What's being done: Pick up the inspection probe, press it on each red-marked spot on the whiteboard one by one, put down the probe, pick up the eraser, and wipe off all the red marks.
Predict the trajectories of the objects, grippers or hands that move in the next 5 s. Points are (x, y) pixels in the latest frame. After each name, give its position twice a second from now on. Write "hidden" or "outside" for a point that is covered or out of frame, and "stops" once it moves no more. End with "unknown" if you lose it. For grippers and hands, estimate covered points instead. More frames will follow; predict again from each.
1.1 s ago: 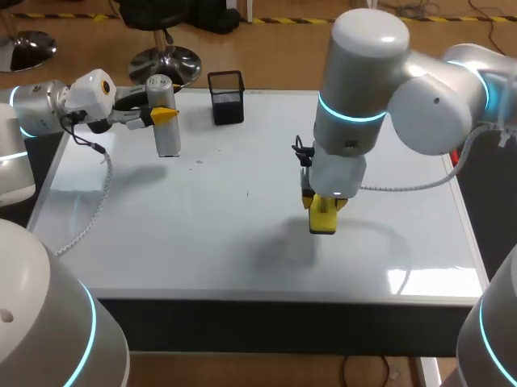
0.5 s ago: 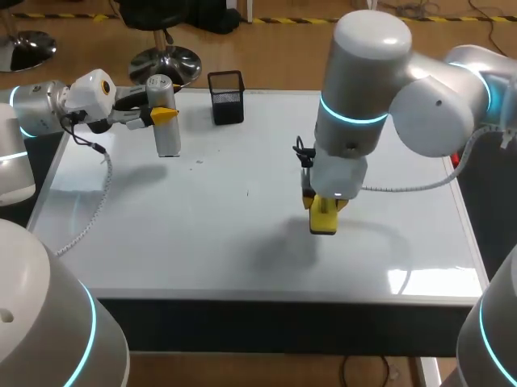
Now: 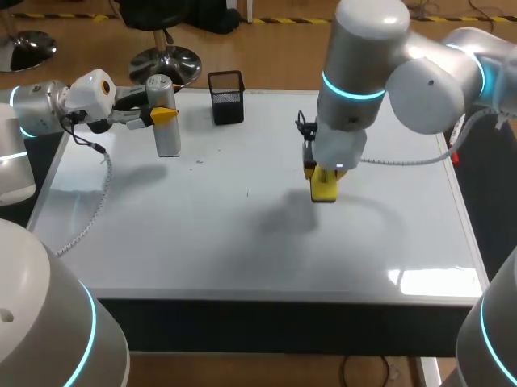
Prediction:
yellow whiteboard eraser: (323, 177) (333, 146) (321, 121) (298, 109) (289, 105) (289, 108) stops
robot's right gripper: (324, 177) (334, 144) (322, 117) (297, 107) (288, 103) (288, 110) (292, 107) (299, 95) (316, 74) (329, 55) (348, 48)

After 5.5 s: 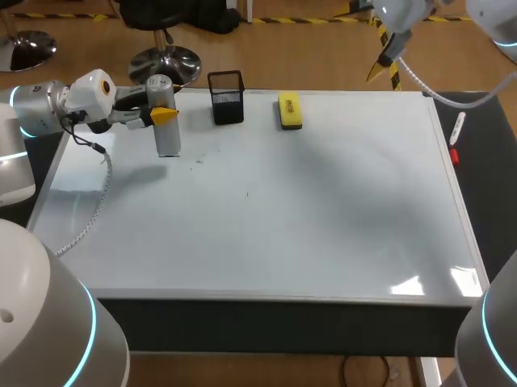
silver inspection probe: (164, 116) (172, 97) (185, 68) (200, 38) (223, 33) (226, 43) (224, 52) (222, 65) (225, 75) (227, 80) (227, 81)
robot's left gripper: (172, 98) (173, 97) (192, 56) (210, 20) (233, 15) (235, 25) (233, 33) (231, 45) (233, 55) (235, 62) (235, 63)

